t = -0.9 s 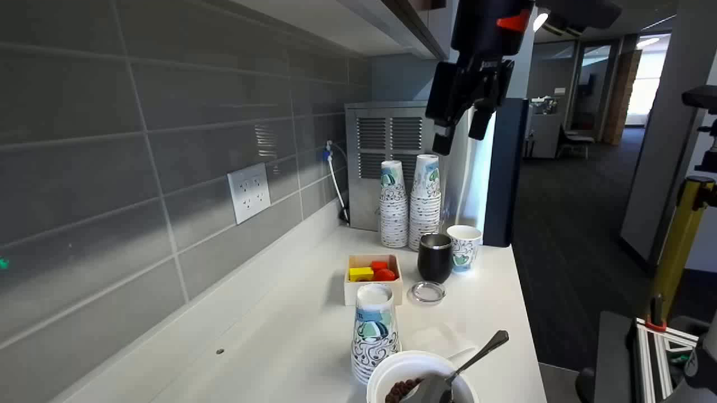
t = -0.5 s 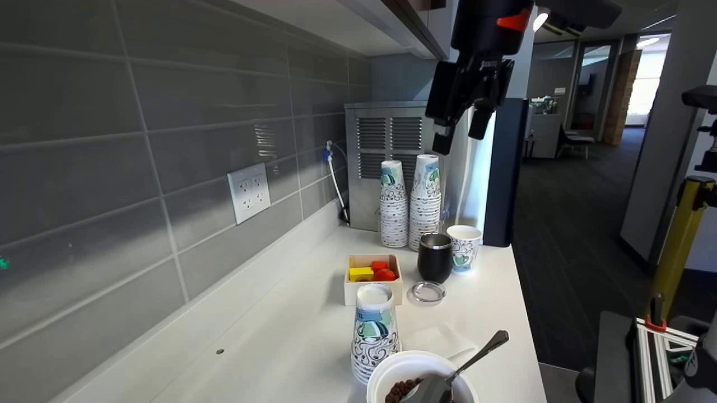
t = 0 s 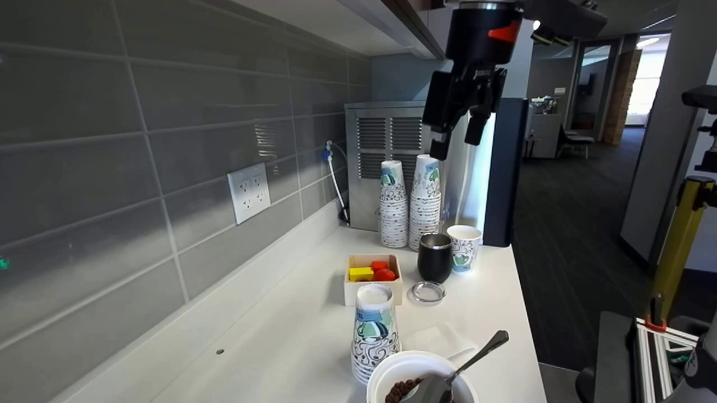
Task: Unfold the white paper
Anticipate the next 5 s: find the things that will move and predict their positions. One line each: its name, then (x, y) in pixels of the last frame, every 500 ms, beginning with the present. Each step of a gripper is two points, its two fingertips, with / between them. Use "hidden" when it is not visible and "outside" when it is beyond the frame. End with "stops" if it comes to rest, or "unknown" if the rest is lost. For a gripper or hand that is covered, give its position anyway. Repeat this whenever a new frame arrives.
white paper napkin: (438, 343) (438, 343) (438, 343) (438, 343) (438, 343) (438, 343) (438, 343) (437, 343) (448, 337) (479, 327) (484, 319)
gripper: (470, 145)/(438, 158) (449, 174)/(425, 188) (436, 209)/(417, 223) (439, 248)/(421, 262) (442, 286)/(424, 303) (451, 311)/(433, 330) (452, 330)/(437, 347) (443, 331)/(439, 336) (450, 311)/(450, 311) (473, 289)/(473, 289) (475, 271)/(474, 271)

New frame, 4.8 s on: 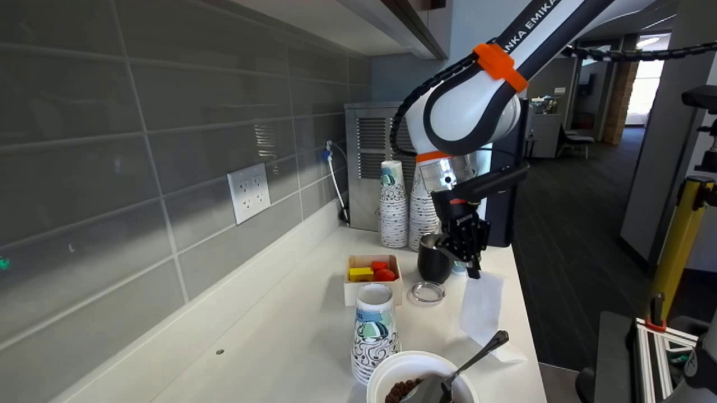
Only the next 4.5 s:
white paper napkin: (486, 320) (481, 318) (478, 323) (476, 328) (471, 332) (463, 335) (468, 346) (472, 354) stops
gripper: (476, 277)/(476, 277) (471, 272)/(471, 272) (463, 282)/(462, 283) (460, 279)/(460, 279) (453, 278)/(452, 278) (438, 285)/(437, 286) (429, 294)/(421, 299) (433, 285)/(403, 300) (450, 268)/(409, 284) (460, 257)/(422, 269)

